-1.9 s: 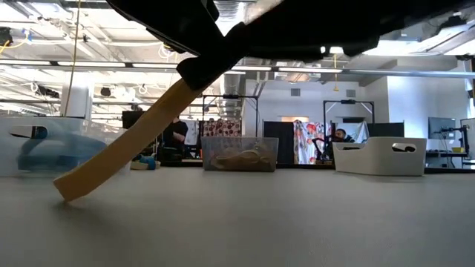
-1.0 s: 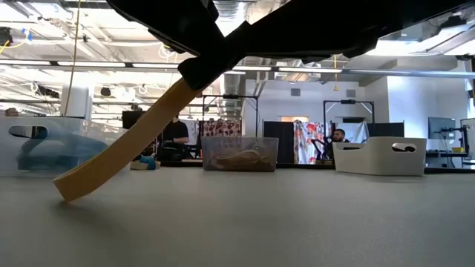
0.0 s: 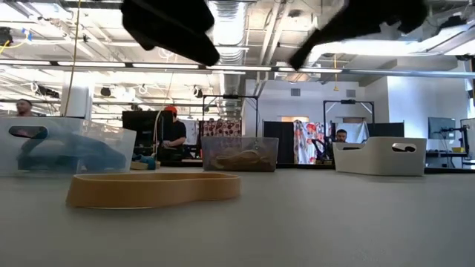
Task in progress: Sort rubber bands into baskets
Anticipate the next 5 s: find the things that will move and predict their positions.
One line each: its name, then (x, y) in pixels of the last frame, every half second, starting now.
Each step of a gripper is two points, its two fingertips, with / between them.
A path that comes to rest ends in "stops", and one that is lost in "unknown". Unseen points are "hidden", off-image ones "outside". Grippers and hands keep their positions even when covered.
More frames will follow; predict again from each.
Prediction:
tan rubber band: (154, 190) (154, 190) (154, 190) (154, 190) (154, 190) (154, 190) (155, 190) (160, 188) (179, 174) (189, 166) (192, 163)
black rubber band: (307, 48) (364, 88) (373, 126) (373, 148) (371, 152) stops
robot's left gripper: (213, 60)/(206, 34) (202, 42)/(198, 8) (203, 41)/(200, 7) (203, 41)/(199, 8) (203, 42)/(199, 10) (162, 122)/(159, 117) (148, 166)/(152, 170) (139, 186)/(140, 189) (171, 160)/(171, 160) (187, 139)/(187, 139) (192, 134)/(192, 134)
robot's right gripper: (309, 41)/(309, 41) (367, 84)/(368, 84) (375, 124)/(376, 124) (376, 134)/(382, 131) (365, 122)/(376, 118) (354, 111)/(360, 111) (347, 103)/(345, 107) (322, 114)/(316, 118) (271, 121)/(265, 123) (233, 134)/(227, 135) (238, 141)/(231, 141)

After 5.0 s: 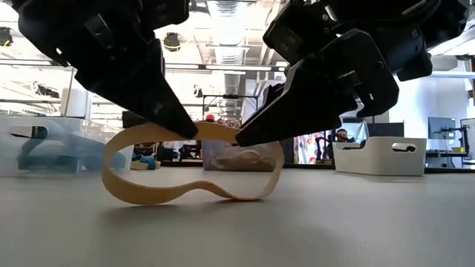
tan rubber band: (192, 163) (197, 158) (209, 159) (221, 164) (243, 150) (258, 130) (261, 102) (255, 103) (251, 126) (252, 141) (248, 155)
robot's left gripper: (192, 134)/(192, 134) (202, 124)/(202, 124) (209, 117)/(209, 117) (208, 116)/(207, 118) (208, 98)/(211, 109) (234, 121)/(235, 131) (250, 142)/(251, 148) (245, 155)/(244, 157) (217, 125)/(206, 118) (204, 118)/(190, 109) (197, 122)/(183, 112)
robot's right gripper: (238, 141)/(231, 141) (239, 146)/(235, 146) (240, 151)/(240, 150) (249, 165)/(249, 165) (236, 128)/(236, 127) (246, 104)/(247, 104) (260, 79)/(260, 79) (245, 82)/(245, 82) (241, 114)/(241, 114) (242, 129)/(243, 129) (241, 126)/(248, 127)

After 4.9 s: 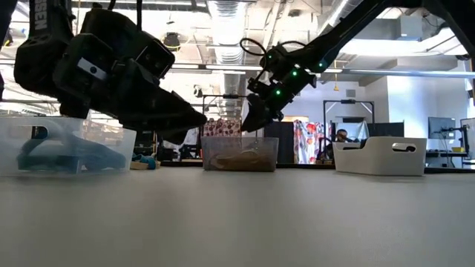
clear basket of blue bands: (62, 146) (62, 146) (62, 146) (62, 133) (60, 143) (59, 146) (59, 146) (59, 146) (55, 146) stops
robot's left gripper: (201, 120)/(187, 110) (145, 110)/(131, 101) (69, 105)/(54, 94) outside outside (14, 102)/outside outside outside outside outside outside
robot's right gripper: (241, 130)/(247, 131) (236, 103)/(242, 106) (219, 60)/(219, 68) (236, 33)/(229, 46) (246, 28)/(234, 43) (245, 41)/(234, 53) (203, 66)/(195, 78) (131, 107)/(134, 116) (102, 127)/(110, 135) (95, 146)/(103, 152) (123, 159)/(125, 162)

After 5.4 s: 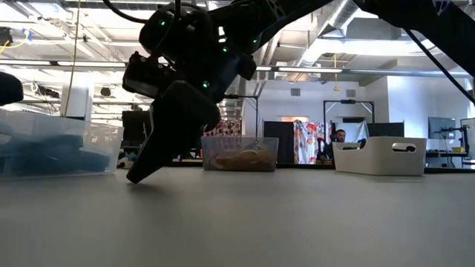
black rubber band: hidden hidden hidden hidden hidden (5, 148) hidden (10, 179) stops
robot's left gripper: outside outside outside outside outside (9, 36)/(9, 36) outside outside outside outside outside
robot's right gripper: (132, 175)/(131, 175) (131, 182)/(128, 180) (153, 191)/(150, 192) (148, 190)/(150, 194) (87, 158)/(104, 170) (77, 147)/(95, 161) (76, 144)/(95, 158) (69, 137)/(89, 152) (40, 109)/(60, 126) (10, 110)/(33, 122) outside

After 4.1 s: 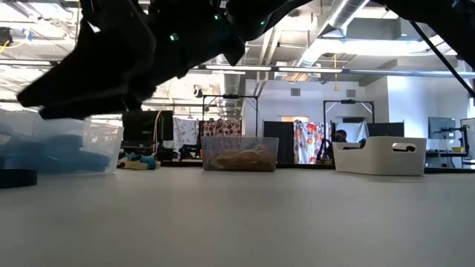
tan rubber band: hidden hidden hidden (6, 49) (68, 52) (129, 54) (169, 77) (208, 100) (240, 122) (240, 138) (240, 154)
robot's left gripper: outside outside outside outside (88, 12)/(87, 12) (149, 29)/(149, 29) (197, 47)/(197, 47) (231, 60)/(231, 60) (244, 110)/(244, 110) (240, 129)/(243, 131) (212, 104)/(213, 106)
robot's right gripper: (24, 95)/(46, 112) outside/(23, 110) outside outside (67, 50)/(79, 74) outside/(220, 12) outside outside outside outside outside

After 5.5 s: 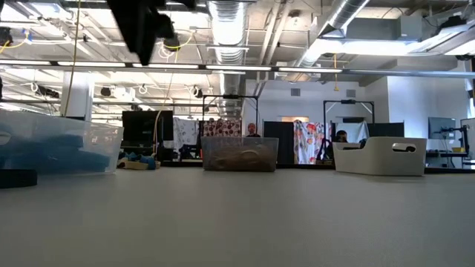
black rubber band: (10, 179) (10, 179) (10, 179) (10, 179) (13, 177) (15, 154) (62, 113) (102, 73) (110, 56) (127, 49) (199, 68)
robot's left gripper: (143, 65)/(133, 54) (105, 36)/(88, 28) (28, 128)/outside (15, 167)/outside (12, 181)/(10, 182) (14, 135)/(14, 135) (76, 38)/(76, 38) outside outside outside outside
robot's right gripper: outside outside outside outside outside outside outside (255, 19)/(241, 20) (181, 31)/(193, 36) (174, 36)/(178, 37) (215, 66)/(215, 66)

